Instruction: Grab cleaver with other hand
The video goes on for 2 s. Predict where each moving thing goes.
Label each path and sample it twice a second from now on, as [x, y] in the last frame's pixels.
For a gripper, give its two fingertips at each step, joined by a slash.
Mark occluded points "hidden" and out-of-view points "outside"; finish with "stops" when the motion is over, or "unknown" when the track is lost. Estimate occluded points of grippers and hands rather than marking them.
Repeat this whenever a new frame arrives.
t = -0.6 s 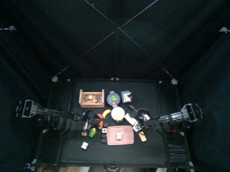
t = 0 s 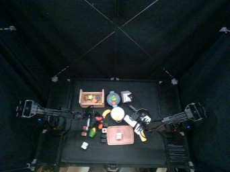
toy cleaver with white blade: [132, 122] [125, 117] [120, 120] stops
robot's left gripper: [103, 116]/[102, 123] [104, 112]/[104, 119] [109, 114]/[109, 120] [111, 114]/[112, 119] [111, 116]/[112, 119]
robot's right gripper: [137, 126]/[139, 123] [130, 120]/[132, 117] [126, 121]/[127, 117] stops

